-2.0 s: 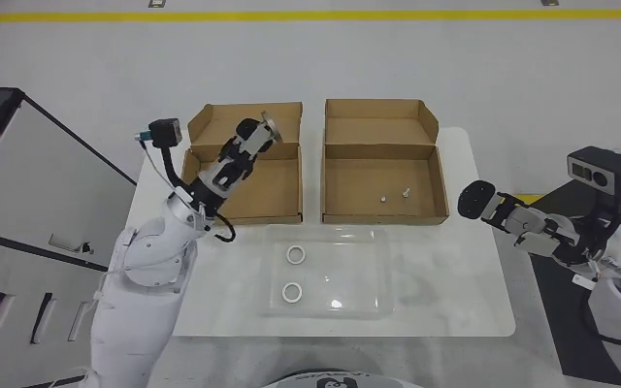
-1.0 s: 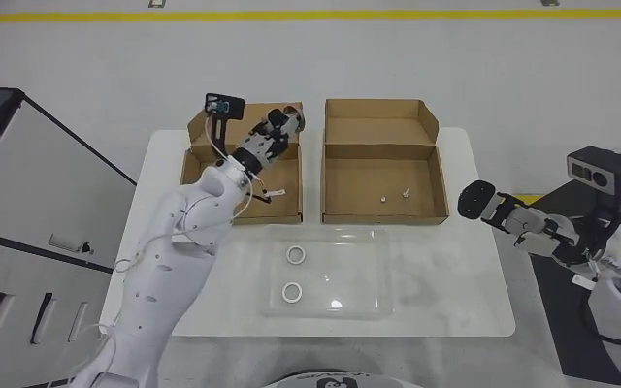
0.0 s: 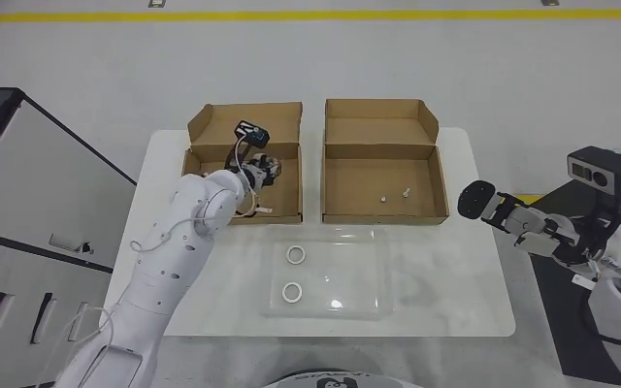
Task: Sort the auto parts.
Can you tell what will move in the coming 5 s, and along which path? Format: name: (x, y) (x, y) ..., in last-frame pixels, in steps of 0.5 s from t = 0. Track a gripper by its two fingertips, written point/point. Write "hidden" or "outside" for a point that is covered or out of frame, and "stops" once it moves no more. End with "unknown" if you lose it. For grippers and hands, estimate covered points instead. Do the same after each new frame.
metal flange hub: (271, 167) (272, 178) (270, 185) (269, 191) hidden (269, 191) stops
robot's left gripper: (264, 165)/(271, 169) (265, 175)/(272, 179) (263, 183)/(269, 187) (252, 175)/(279, 194) (250, 162)/(291, 199) (276, 186)/(304, 240) (292, 214)/(307, 274) (292, 221)/(296, 284) (293, 226)/(296, 289) (290, 236)/(292, 299) (293, 251)/(294, 297)

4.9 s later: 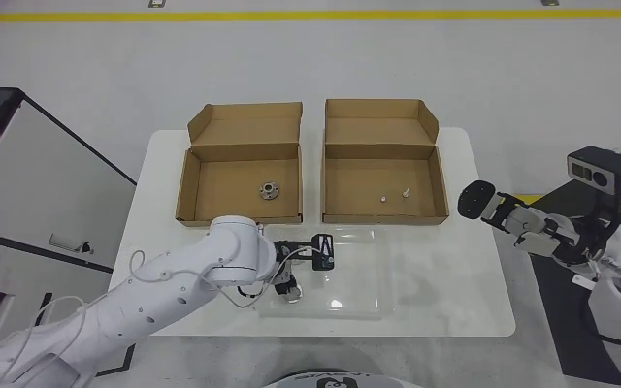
white ring: (292, 292) (292, 292) (292, 292) (292, 292) (292, 291) (292, 288) (293, 285) (297, 276) (298, 264) (292, 233) (285, 203)
robot's left gripper: (293, 246)/(294, 300) (292, 263)/(292, 298) (292, 265)/(290, 295) (290, 270)/(288, 297) (290, 271)/(289, 293) (290, 270)/(288, 289) (290, 270)/(289, 289) (292, 277)/(292, 278) (300, 256)/(300, 256) (319, 215)/(319, 216) (296, 190)/(296, 191)

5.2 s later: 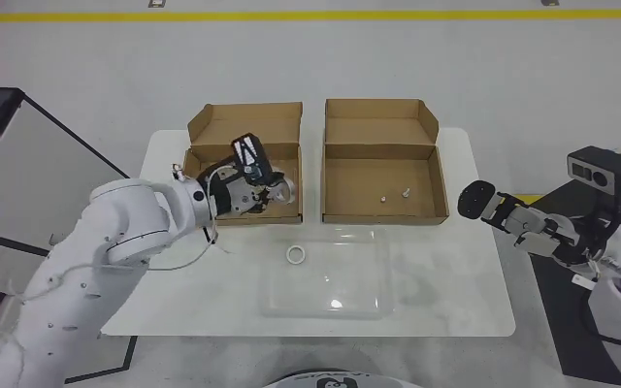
white ring: (282, 191) (258, 185) (235, 180) (202, 179) (167, 171) (154, 165) (204, 183) (156, 177) (178, 196) (161, 193) (151, 190)
robot's left gripper: (280, 181)/(281, 182) (264, 173)/(265, 174) (246, 161)/(246, 162) (218, 169)/(217, 170) (164, 148)/(163, 149) (164, 149)/(163, 150) (211, 169)/(211, 170) (168, 159)/(167, 160) (186, 179)/(185, 180) (172, 175)/(171, 177) (162, 172)/(161, 173)

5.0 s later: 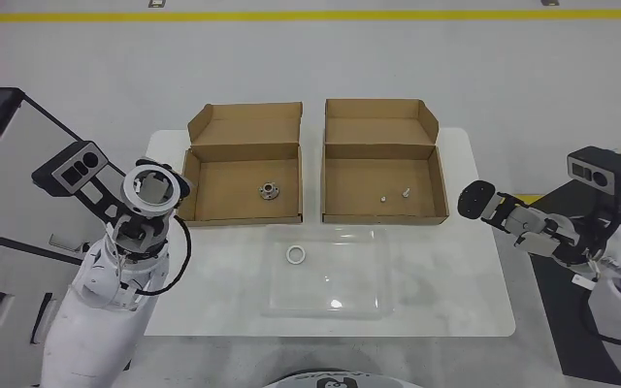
white ring: (151, 190) (160, 180) (234, 125) (244, 125) (242, 129) (220, 151) (231, 177) (236, 185) (241, 191) stops
robot's left gripper: (162, 172)/(161, 173) (170, 164)/(169, 165) (232, 118)/(232, 118) (234, 121)/(235, 121) (232, 126)/(233, 127) (209, 150)/(210, 150) (221, 174)/(222, 174) (224, 185)/(225, 186) (198, 166)/(241, 190) (191, 155)/(239, 190) (220, 176)/(259, 220)

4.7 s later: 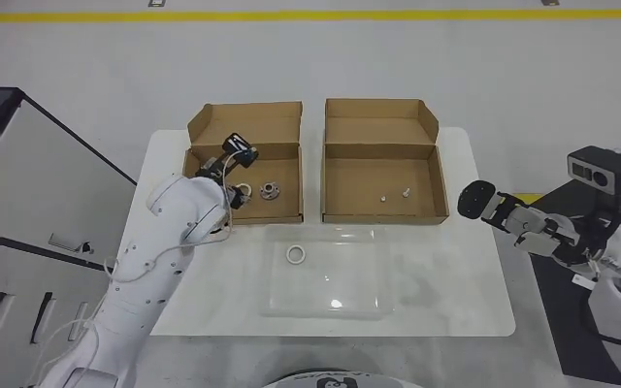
robot's left gripper: (202, 166)/(247, 204) (230, 183)/(265, 231) (243, 189)/(278, 240) (258, 202)/(288, 257) (270, 213)/(301, 269) (280, 220)/(312, 274) (281, 223)/(314, 276) (283, 233)/(318, 283) (286, 237)/(300, 258) stops

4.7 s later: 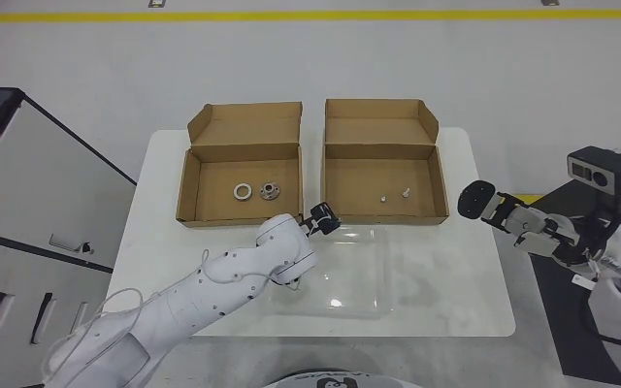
robot's left gripper: (284, 238)/(297, 259) (286, 242)/(298, 265) (292, 253)/(301, 278) (290, 257)/(297, 280) (291, 262)/(297, 281) (294, 263)/(299, 279) (295, 269)/(296, 272) (296, 262)/(296, 263) (296, 239)/(296, 240) (303, 227)/(304, 227) (308, 222)/(308, 223)

